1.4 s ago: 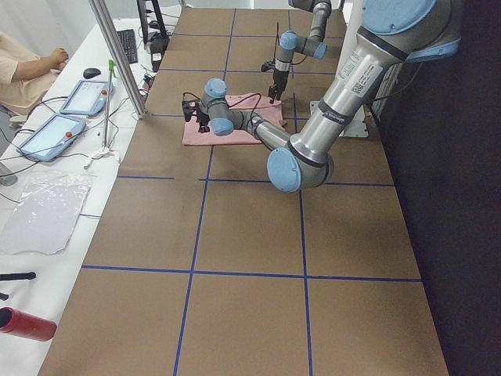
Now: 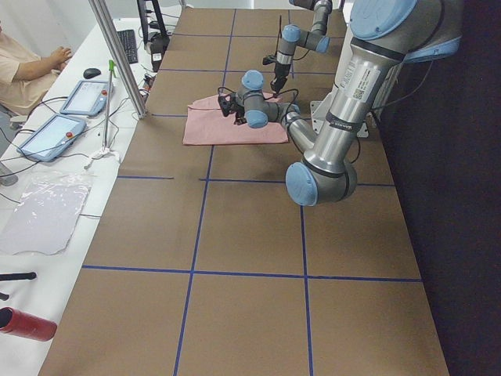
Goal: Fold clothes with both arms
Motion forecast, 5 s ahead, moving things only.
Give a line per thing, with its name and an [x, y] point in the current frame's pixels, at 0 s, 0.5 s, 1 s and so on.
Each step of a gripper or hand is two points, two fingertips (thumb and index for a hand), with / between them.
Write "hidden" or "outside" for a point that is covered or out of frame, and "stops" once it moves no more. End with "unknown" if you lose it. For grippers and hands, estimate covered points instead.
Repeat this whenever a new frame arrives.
pink shirt: [235, 121] [235, 120] [236, 120] [238, 119] [243, 118] [249, 117] [247, 117] [238, 119] [234, 118] stops
person's hand: [65, 49]/[71, 55] [65, 50]/[71, 56] [65, 51]/[70, 57] [65, 52]/[69, 58] [63, 55]/[68, 60] stops
robot's left gripper: [231, 124]/[227, 115] [273, 133]/[267, 125] [283, 140]/[277, 132] [287, 143]/[282, 136] [286, 141]/[286, 140] [295, 121]/[295, 121] [291, 112]/[291, 112] [243, 117]/[243, 117] [220, 124]/[220, 124] [202, 134]/[201, 131] [192, 135]/[191, 128]
robot's right gripper: [274, 98]/[274, 98] [277, 98]/[277, 97] [277, 97]/[277, 97] [277, 97]/[277, 97] [277, 97]/[277, 97] [287, 91]/[287, 91] [282, 82]/[283, 82] [236, 82]/[237, 82] [219, 87]/[219, 87] [202, 94]/[208, 93] [188, 81]/[200, 78]

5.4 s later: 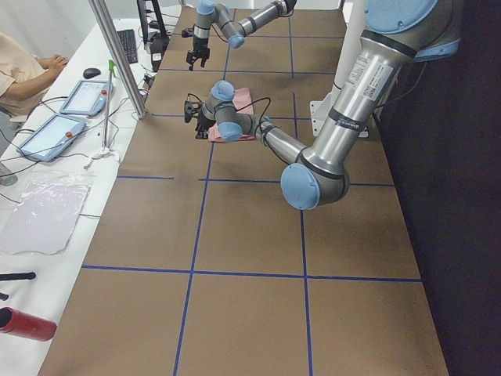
robot's left gripper: [197, 140]/[197, 133] [183, 175]/[187, 167] [165, 218]/[172, 209] [172, 247]/[181, 232] [200, 254]/[208, 228] [222, 257]/[229, 229] [224, 260]/[230, 232] [223, 260]/[230, 233] [226, 268]/[231, 239] [229, 274]/[232, 245] [229, 276]/[231, 247]
robot's right gripper: [192, 71]/[202, 67] [201, 42]/[206, 36] [212, 15]/[214, 9] [229, 10]/[229, 4] [238, 5]/outside [245, 5]/outside [248, 5]/outside stops

